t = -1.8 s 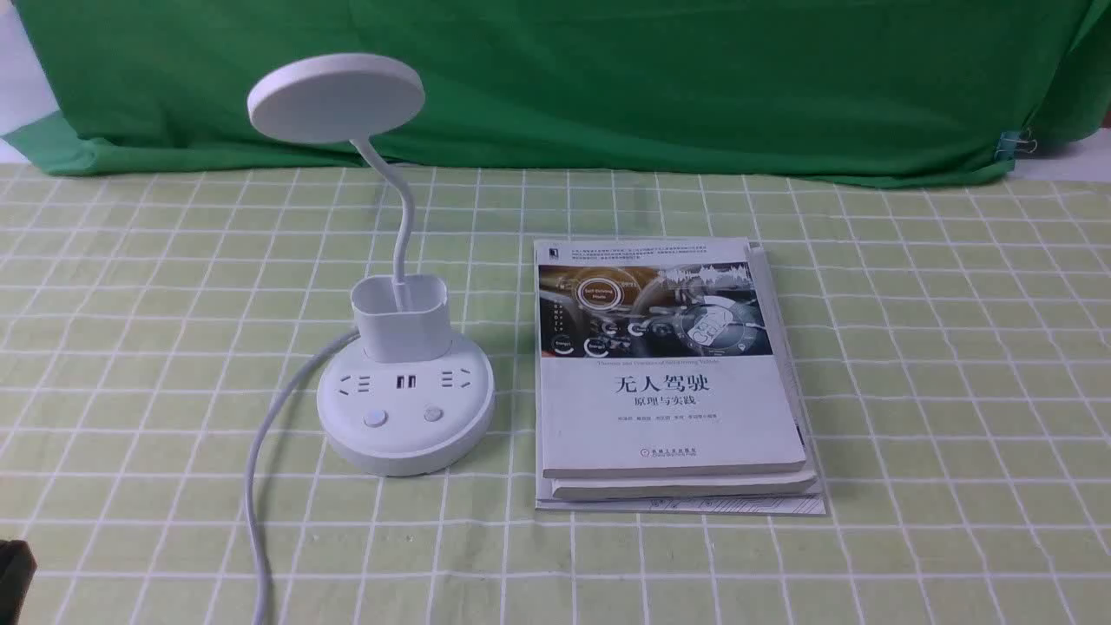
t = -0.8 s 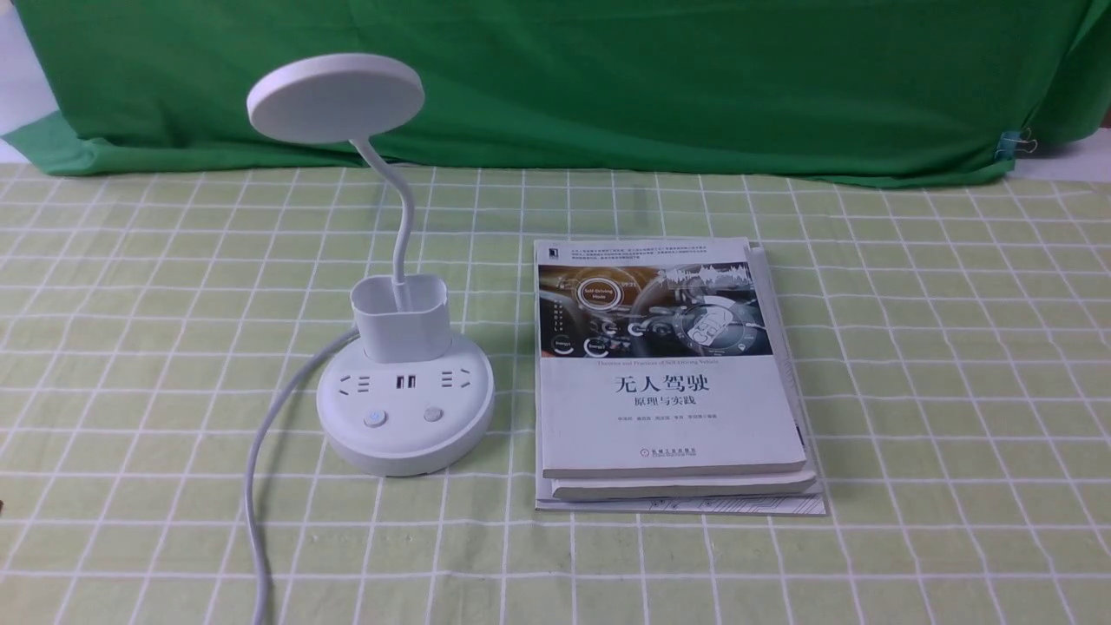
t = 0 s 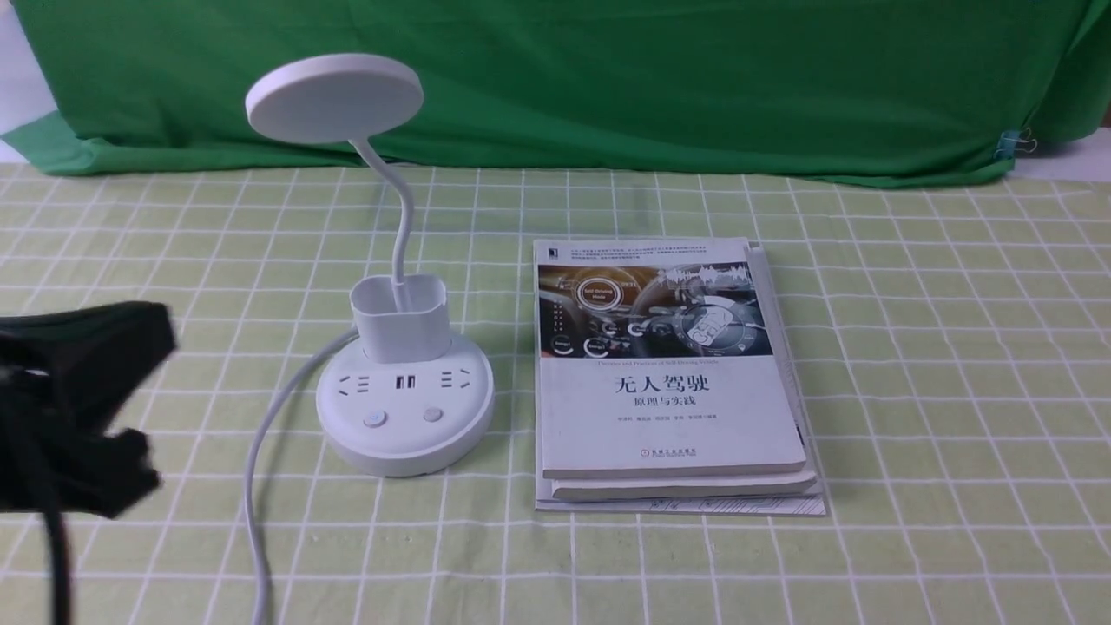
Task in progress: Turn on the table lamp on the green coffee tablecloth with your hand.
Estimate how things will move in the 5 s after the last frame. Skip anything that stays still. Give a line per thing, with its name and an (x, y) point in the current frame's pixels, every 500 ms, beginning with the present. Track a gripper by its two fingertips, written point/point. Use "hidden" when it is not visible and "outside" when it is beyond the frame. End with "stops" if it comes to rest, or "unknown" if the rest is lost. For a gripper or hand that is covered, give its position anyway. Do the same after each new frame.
robot's left gripper: (180, 334)/(180, 334) (423, 316)/(423, 316) (410, 359)/(410, 359) (436, 370)/(436, 370) (440, 397)/(441, 397) (429, 386)/(429, 386) (429, 385)/(429, 385) (439, 387)/(439, 387) (444, 397)/(444, 397) (445, 363)/(445, 363) (442, 400)/(442, 400)

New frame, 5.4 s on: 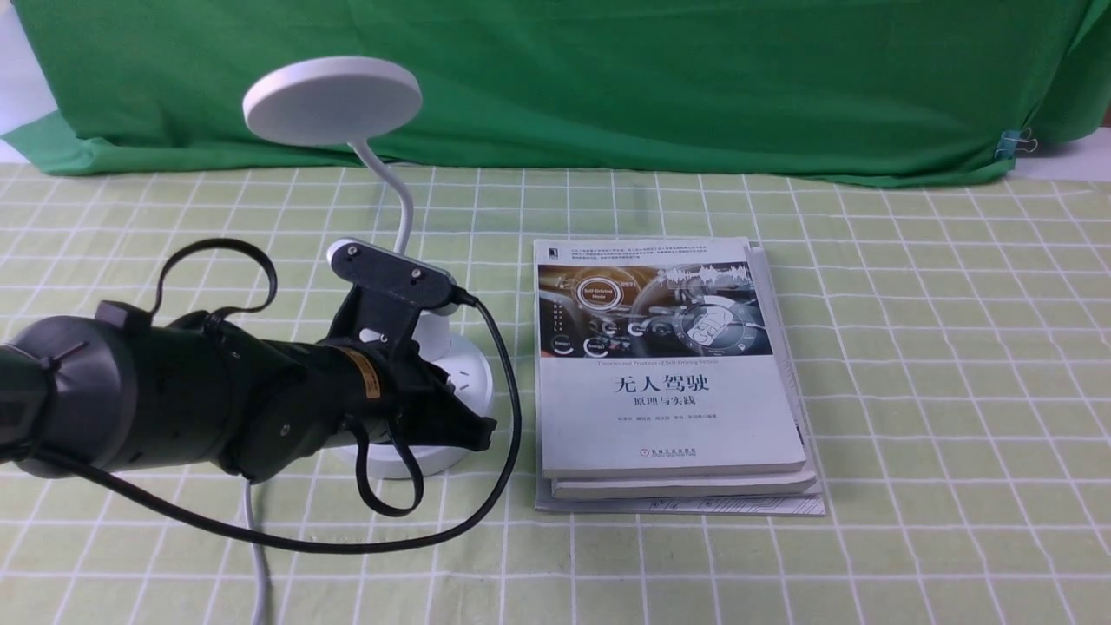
robot's left gripper: (443, 399)/(443, 399) (429, 386)/(429, 386) (424, 404)/(424, 404) (432, 406)/(432, 406) (429, 383)/(429, 383) (432, 405)/(433, 405) (428, 357)/(428, 357) (338, 432)/(338, 432) (223, 487)/(223, 487) (179, 464)/(182, 465) (14, 547)/(18, 547)

